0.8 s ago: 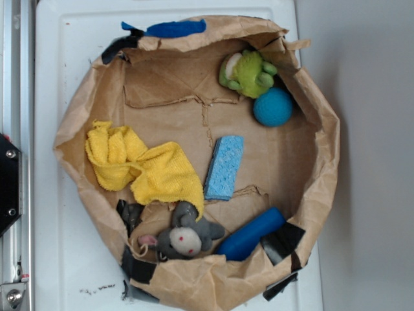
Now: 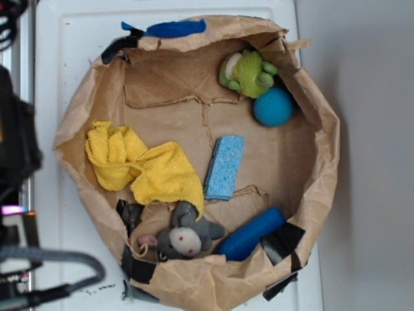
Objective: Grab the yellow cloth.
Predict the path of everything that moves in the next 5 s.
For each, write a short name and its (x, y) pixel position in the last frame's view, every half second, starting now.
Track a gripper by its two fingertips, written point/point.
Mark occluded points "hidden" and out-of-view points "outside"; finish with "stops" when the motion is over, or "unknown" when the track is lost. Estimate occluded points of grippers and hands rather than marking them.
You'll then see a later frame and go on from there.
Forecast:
yellow cloth: (146, 168) (146, 168) (146, 168) (146, 168) (146, 168) (146, 168) (146, 169) (145, 171) (143, 171) (144, 148) (146, 126)
robot's right gripper: (18, 136)/(28, 247) (117, 121)/(97, 214) (117, 119)/(97, 213) (156, 120)/(143, 198) (183, 117)/(171, 183) (160, 131)/(145, 192) (162, 142)/(145, 199) (157, 160)/(139, 211) (149, 177)/(138, 204) (143, 159)/(138, 177) (133, 118)/(134, 140)

